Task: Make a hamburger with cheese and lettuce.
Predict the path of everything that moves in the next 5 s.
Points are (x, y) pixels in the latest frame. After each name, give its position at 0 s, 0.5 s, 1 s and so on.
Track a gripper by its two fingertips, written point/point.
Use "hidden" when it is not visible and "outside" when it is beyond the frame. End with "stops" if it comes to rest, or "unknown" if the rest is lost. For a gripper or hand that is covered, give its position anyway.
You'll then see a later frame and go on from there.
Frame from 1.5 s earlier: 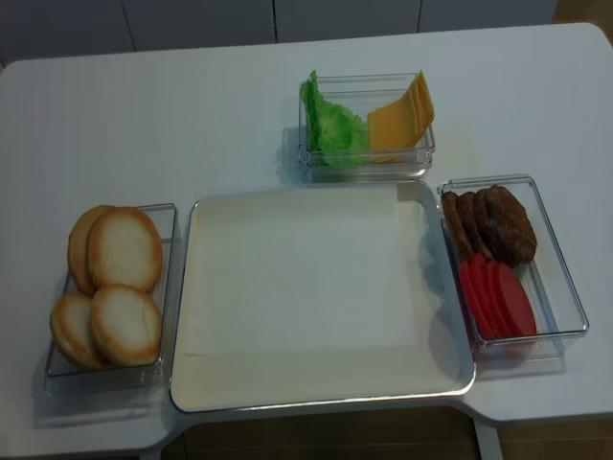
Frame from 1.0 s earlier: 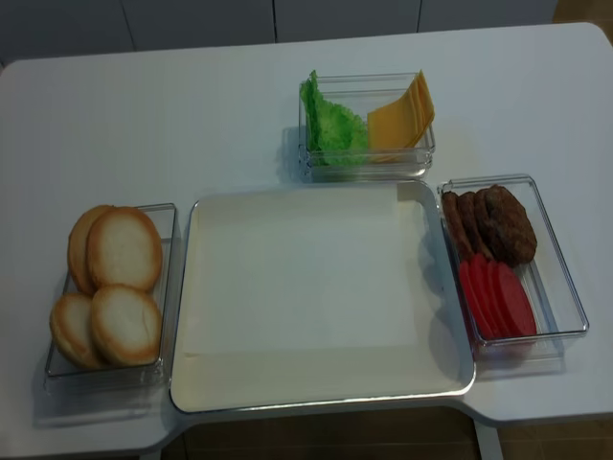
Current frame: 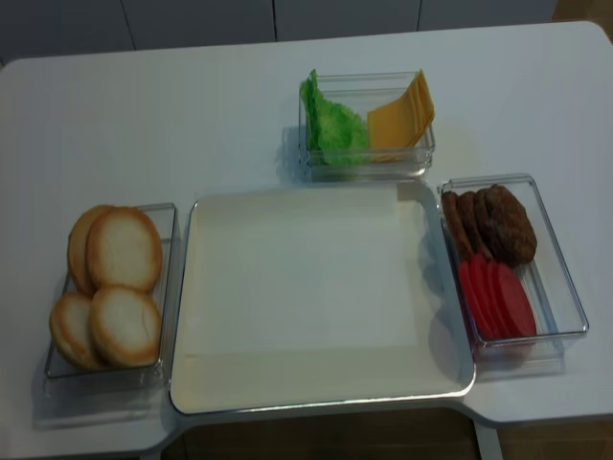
black gripper: outside outside outside (64, 193)/(19, 213) (70, 212)/(38, 219) (76, 227)/(55, 229) (82, 236)/(67, 239) (88, 238)/(71, 242) (86, 240)/(73, 243) (83, 243)/(76, 246) (86, 243)/(77, 247)

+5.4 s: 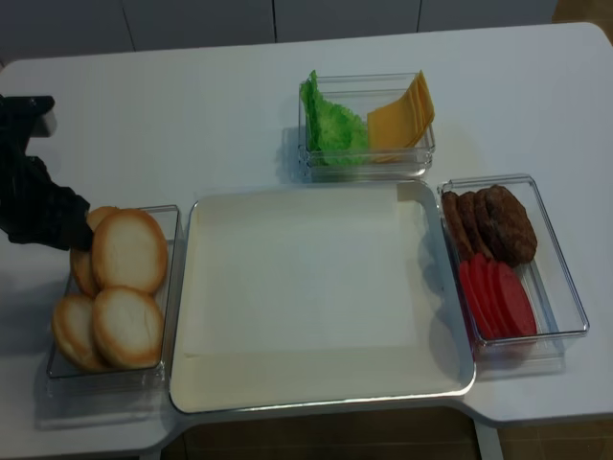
toasted bun slice: (101, 253) (101, 253) (100, 251) (96, 221) (73, 172) (84, 137) (159, 149) (243, 197) (313, 239) (313, 250) (312, 257)
toasted bun slice: (129, 253) (129, 253) (129, 253) (139, 243) (134, 244) (135, 258) (135, 264) stops
black gripper: (91, 248)/(78, 251) (87, 249)/(79, 252) (85, 247)/(79, 250) (76, 215)/(70, 217) (48, 164)/(42, 167) (54, 132)/(48, 134) (129, 144)/(123, 147) (216, 190)/(210, 193) (289, 230)/(283, 234) (290, 241)/(284, 245) (290, 249)/(284, 252)

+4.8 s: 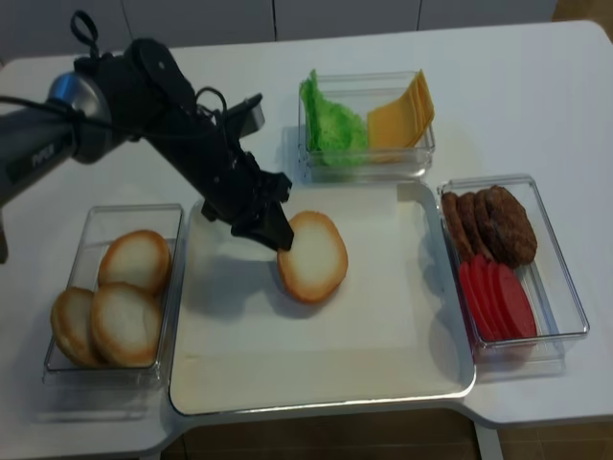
toasted bun slice: (312, 257) (312, 258) (316, 261) (320, 265) (323, 268) (327, 271) (330, 274) stops
black gripper: (290, 248)/(284, 252) (290, 249)/(285, 253) (294, 252)/(288, 256) (298, 255)/(292, 259) (304, 257)/(294, 262) (310, 259)/(295, 264) (317, 261)/(297, 267) (282, 238)/(254, 239) (234, 207)/(196, 201) (186, 177)/(139, 163) outside

